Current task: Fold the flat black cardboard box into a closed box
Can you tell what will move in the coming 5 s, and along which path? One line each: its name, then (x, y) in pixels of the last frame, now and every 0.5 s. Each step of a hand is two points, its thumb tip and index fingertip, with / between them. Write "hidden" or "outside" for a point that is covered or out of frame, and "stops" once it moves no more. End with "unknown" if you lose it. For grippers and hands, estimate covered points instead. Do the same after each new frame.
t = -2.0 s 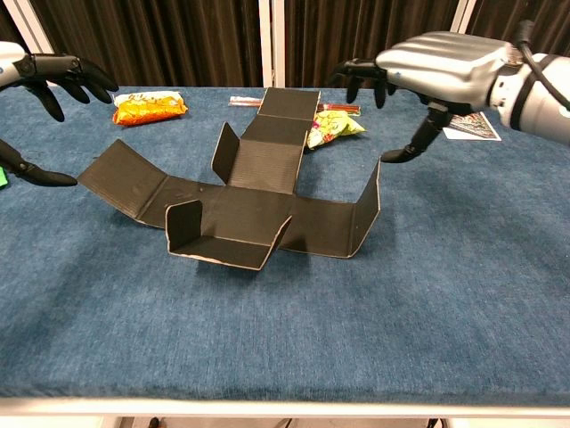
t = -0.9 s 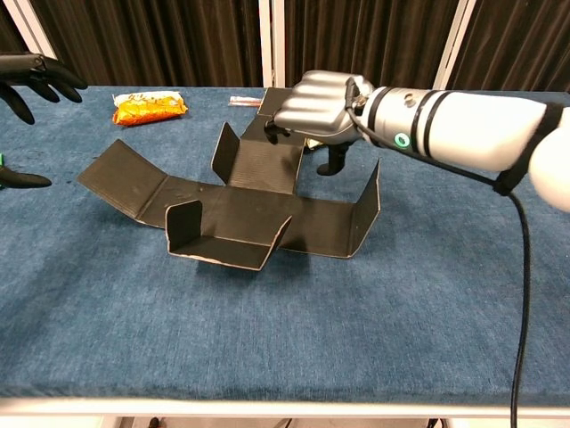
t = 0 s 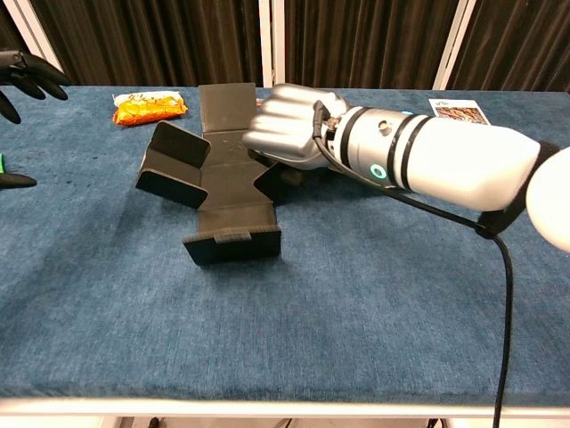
black cardboard box: (250, 177) (255, 177) (255, 177) (254, 177) (253, 179) (251, 181) (248, 181) (247, 187) (243, 184) (238, 182) (230, 180)
left robot hand: (36, 183)/(70, 83) (32, 192)/(68, 93) (32, 196)/(68, 99) (26, 202)/(65, 108) (21, 220)/(68, 125) (71, 207)/(107, 111) (126, 215)/(169, 124) (168, 215)/(191, 130) (187, 212)/(197, 137) (191, 212)/(195, 148) (195, 212)/(194, 157)
right robot hand: (285, 177)/(252, 155) (334, 203)/(278, 128) (361, 195)/(332, 133) (350, 198)/(325, 142) (348, 193)/(325, 141) (347, 195)/(321, 139) (342, 191)/(313, 134) (327, 165)/(271, 112) (310, 151)/(232, 107) (295, 147)/(207, 111) (281, 144)/(186, 101)

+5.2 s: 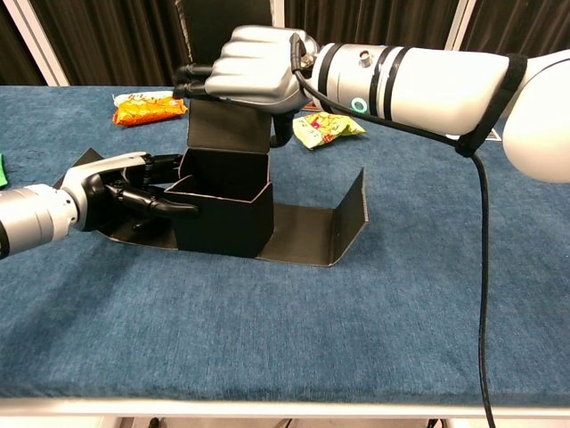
black cardboard box: (226, 178) (213, 174) (179, 121) (156, 58) (163, 60) (174, 75) (186, 109) (201, 158) (212, 196) stops
left robot hand: (197, 210)/(193, 160) (186, 192)/(178, 150) (153, 124)/(148, 110) (122, 37)/(134, 59) (128, 31)/(136, 62) (136, 58)/(139, 78) (159, 106)/(151, 92) (180, 177)/(171, 133) (195, 236)/(184, 170) stops
right robot hand: (274, 144)/(176, 93) (288, 121)/(217, 53) (361, 36)/(366, 0) (371, 68)/(384, 0) (281, 44)/(287, 0) (256, 41)/(237, 0) (240, 97)/(212, 13) (256, 167)/(208, 99) (268, 217)/(212, 173) (258, 219)/(209, 180) (256, 223)/(214, 188)

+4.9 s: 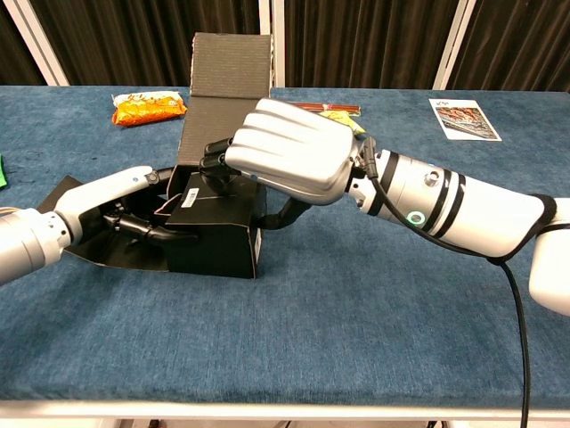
black cardboard box: (210, 199) (211, 202) (211, 202) (210, 201) (211, 202) (212, 202) (210, 199) (209, 198) (209, 197) (207, 183) (204, 162)
left robot hand: (197, 237)/(184, 171) (193, 228)/(184, 170) (193, 223)/(184, 170) (192, 225)/(183, 171) (191, 226)/(183, 170) (191, 224)/(183, 169) (190, 219)/(182, 169) (189, 216)/(182, 169) (187, 213)/(180, 168) (186, 205)/(178, 160) (187, 193)/(176, 148)
right robot hand: (255, 223)/(213, 187) (262, 226)/(218, 193) (256, 222)/(213, 188) (258, 218)/(207, 179) (253, 233)/(198, 199) (258, 235)/(207, 203) (271, 241)/(217, 198) (274, 241)/(224, 199) (268, 235)/(226, 200) (276, 214)/(238, 149) (297, 187)/(259, 69)

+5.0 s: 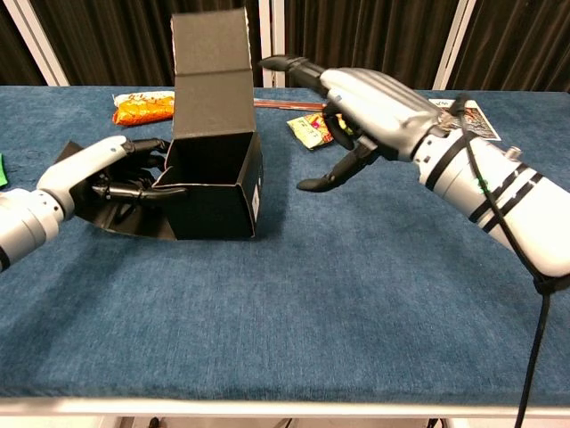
black cardboard box: (204, 160) (195, 142) (196, 136) (199, 124) (225, 80) (255, 33) (267, 46) (259, 79) (257, 94) (254, 113) (251, 154)
left robot hand: (187, 193)/(176, 147) (185, 172)/(172, 131) (188, 163)/(172, 125) (180, 155)/(163, 111) (153, 152)/(143, 94) (140, 178)/(148, 128) (166, 160)/(181, 102) (182, 119)/(207, 38) (194, 123)/(221, 34) (197, 161)/(225, 88) (191, 213)/(221, 156)
right robot hand: (298, 185)/(261, 63) (292, 193)/(297, 107) (241, 187)/(259, 112) (222, 171)/(249, 101) (242, 119)/(273, 65) (273, 51)/(309, 22) (286, 69)/(322, 42) (272, 112)/(309, 72) (271, 132)/(305, 84) (270, 153)/(296, 96) (273, 186)/(286, 131)

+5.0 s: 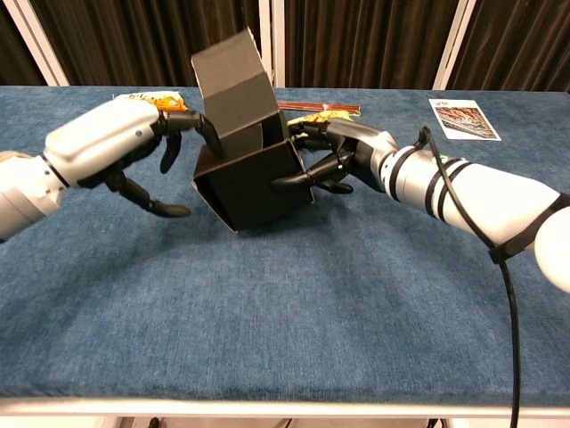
black cardboard box: (250, 153) (263, 161) (270, 164) (269, 164) (264, 156) (264, 148) (263, 142) (257, 144) (235, 146) (230, 154) (229, 155)
left robot hand: (190, 212)/(220, 154) (206, 231)/(237, 174) (209, 241)/(246, 185) (209, 240)/(247, 184) (211, 231)/(245, 178) (203, 222)/(234, 160) (189, 217)/(229, 152) (185, 200)/(229, 101) (170, 172)/(188, 68) (158, 183)/(164, 95) (161, 225)/(169, 138)
right robot hand: (272, 185)/(285, 130) (289, 209)/(298, 144) (298, 213)/(305, 145) (298, 212)/(303, 144) (292, 205)/(297, 136) (289, 198)/(300, 131) (287, 193)/(298, 128) (279, 194)/(291, 129) (274, 197)/(282, 123) (325, 189)/(322, 105) (405, 104)/(401, 9)

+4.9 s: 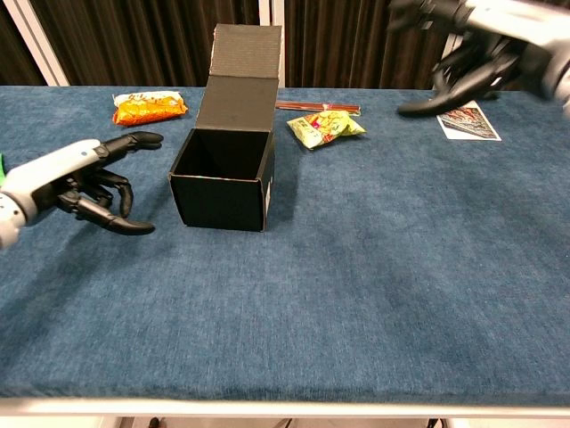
black cardboard box: (229, 155) (229, 155) (232, 152) (242, 131) (265, 136) (232, 163) (219, 165) (221, 171) (225, 175) (231, 173) (230, 169)
left robot hand: (154, 228)/(162, 138) (190, 211)/(194, 136) (205, 201)/(199, 142) (213, 182)/(203, 120) (227, 192)/(216, 115) (208, 202)/(201, 135) (198, 206)/(189, 135) (156, 212)/(160, 125) (122, 199)/(137, 110) (124, 194)/(142, 104) (123, 194)/(142, 103)
right robot hand: (398, 111)/(390, 11) (433, 79)/(445, 0) (433, 118)/(431, 15) (389, 134)/(397, 77) (326, 67)/(316, 13) (233, 92)/(247, 23) (240, 109)/(250, 41) (242, 129)/(240, 55) (250, 165)/(229, 100) (258, 177)/(236, 136) (258, 175)/(243, 145)

